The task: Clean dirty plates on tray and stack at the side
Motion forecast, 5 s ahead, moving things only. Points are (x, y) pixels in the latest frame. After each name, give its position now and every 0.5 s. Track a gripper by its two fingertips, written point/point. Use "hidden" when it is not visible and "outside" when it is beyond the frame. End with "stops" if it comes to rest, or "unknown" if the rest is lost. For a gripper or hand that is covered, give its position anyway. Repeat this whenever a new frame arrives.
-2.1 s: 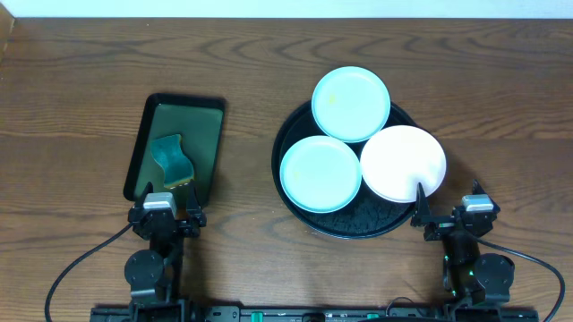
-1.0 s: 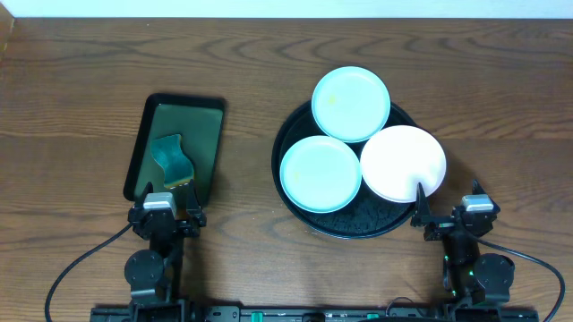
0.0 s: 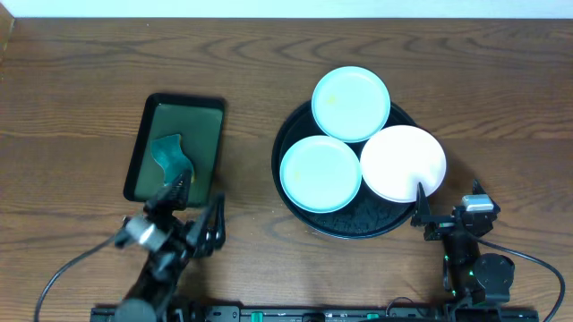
green and yellow sponge: (173, 161) (173, 161) (173, 161) (173, 161) (173, 161) (173, 161) (173, 161) (173, 160) (172, 156) (170, 138) (175, 148)
robot's left gripper: (192, 175)/(223, 199) (156, 154)/(196, 174) (171, 97)/(206, 94) (138, 127)/(172, 110) (155, 145)/(186, 130) (155, 165)/(183, 149) (161, 160)/(189, 146) (164, 166)/(187, 155) (175, 162)/(178, 161) (158, 108)/(161, 106) (174, 138)/(176, 137)

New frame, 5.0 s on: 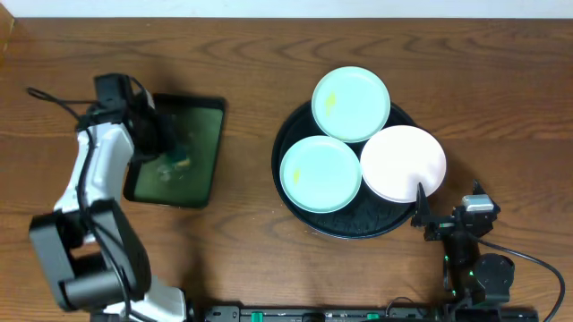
green and yellow sponge: (175, 148) (177, 150) (181, 145) (190, 111) (288, 145) (317, 169) stops
robot's left gripper: (174, 138)/(176, 137) (142, 83)/(145, 81) (176, 136)/(179, 135) (179, 93)/(181, 92) (308, 152)/(311, 151) (325, 164)/(328, 163) (324, 163)/(327, 162) (324, 162)/(327, 161) (322, 161)/(325, 160) stops
robot's right gripper: (421, 185)/(470, 181) (421, 185)/(470, 181) (421, 185)/(470, 181) (421, 185)/(470, 181) (421, 185)/(470, 181) (422, 181)/(475, 168) (437, 149)/(494, 135) (394, 123)/(409, 119) (359, 133)/(377, 130) (348, 149)/(362, 145) (344, 151)/(355, 146)

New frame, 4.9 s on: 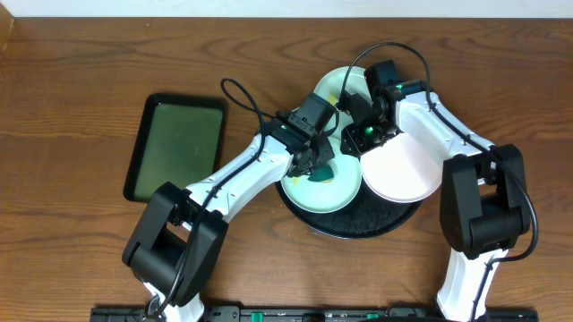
green and yellow sponge: (320, 165) (323, 170) (324, 173) (325, 177) (325, 178) (324, 176) (322, 174) (323, 174) (324, 174) (321, 170) (319, 167)
robot's left gripper: (320, 160)/(323, 159) (324, 165)/(326, 164) (314, 165)/(328, 159) (317, 169)/(325, 166) (323, 174)/(328, 171) (314, 171)/(326, 167) (311, 166)/(330, 159) (309, 167)/(329, 162) (320, 167)/(322, 167) (302, 175)/(304, 175) (306, 154)/(308, 153)
robot's right gripper: (343, 151)/(353, 146) (347, 156)/(355, 152) (347, 159)/(356, 155) (347, 159)/(355, 155) (349, 158)/(353, 156) stops

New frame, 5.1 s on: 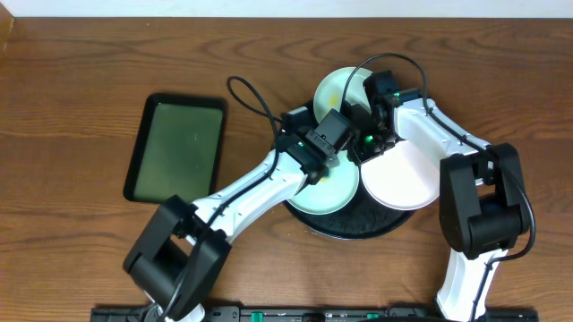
green and yellow sponge: (319, 166) (322, 177) (315, 168) (322, 186) (301, 178) (233, 150) (196, 151) (162, 154) (147, 155) stops
mint green plate: (320, 176) (319, 176) (317, 175) (318, 175) (314, 172) (312, 165) (316, 140) (322, 113) (334, 101) (366, 101) (476, 83)
pale pink plate: (403, 171) (402, 172) (401, 175) (401, 177) (398, 183) stops
robot's left gripper: (314, 156)/(316, 155) (315, 178)/(316, 177) (293, 162)/(295, 161) (324, 182)/(326, 182) (279, 177)/(280, 176) (230, 136)/(232, 135) (167, 140)/(169, 139) (137, 146)/(139, 145) stops
robot's right gripper: (350, 159)/(350, 159) (350, 159)/(350, 159) (350, 159)/(350, 159) (350, 159)/(350, 159) (349, 159)/(349, 159) (346, 151)/(346, 151) (361, 110)/(361, 110) (345, 82)/(345, 82) (328, 94)/(328, 94) (403, 81)/(403, 81) (528, 89)/(528, 89)

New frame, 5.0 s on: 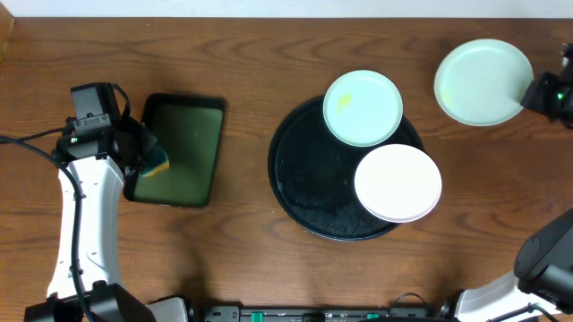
green and yellow sponge: (148, 154) (148, 154) (148, 154) (148, 154) (148, 154) (148, 154) (148, 154) (154, 152) (191, 142) (245, 142) (288, 139)
mint green plate: (483, 82) (462, 113) stops
mint green plate: (363, 108) (363, 108) (363, 108) (369, 110) (372, 112) (372, 112) (372, 112) (362, 115) (325, 131) (323, 149) (323, 149)
robot's left gripper: (141, 146)/(142, 144) (141, 146)/(142, 144) (140, 145)/(142, 144) (140, 145)/(142, 144) (140, 145)/(142, 144) (140, 145)/(142, 143) (140, 145)/(142, 143) (143, 144)/(144, 143) (185, 136)/(186, 134) (245, 137)/(247, 137) (286, 133)/(288, 132)
robot's right gripper: (529, 91)/(529, 91) (492, 112)/(504, 119) (406, 91)/(424, 95) (383, 109)/(399, 114) (383, 113)/(403, 118) (401, 109)/(424, 116) (395, 121)/(413, 127) (398, 123)/(400, 124) (359, 135)/(359, 135) (357, 143)/(370, 143) (359, 141)/(363, 140)

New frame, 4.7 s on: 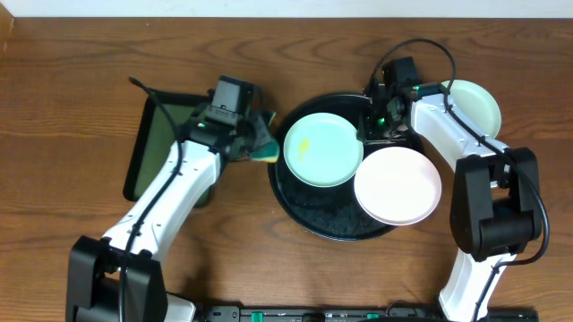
green and yellow sponge: (263, 139) (304, 139) (329, 149) (298, 136) (326, 152) (304, 150) (236, 151) (181, 153) (185, 149) (254, 135) (311, 146)
robot's left gripper: (262, 133)/(264, 132) (305, 132)/(307, 131) (323, 146)/(324, 145) (285, 128)/(286, 127) (322, 148)/(323, 147) (284, 139)/(286, 139) (241, 114)/(243, 113) (176, 149)/(177, 148) (174, 143)/(175, 142) (253, 126)/(254, 125) (325, 144)/(327, 143)
robot's right gripper: (359, 137)/(369, 136) (359, 142)/(359, 142) (359, 142)/(359, 142) (359, 142)/(359, 142) (359, 142)/(359, 142) (358, 142)/(358, 142) stops

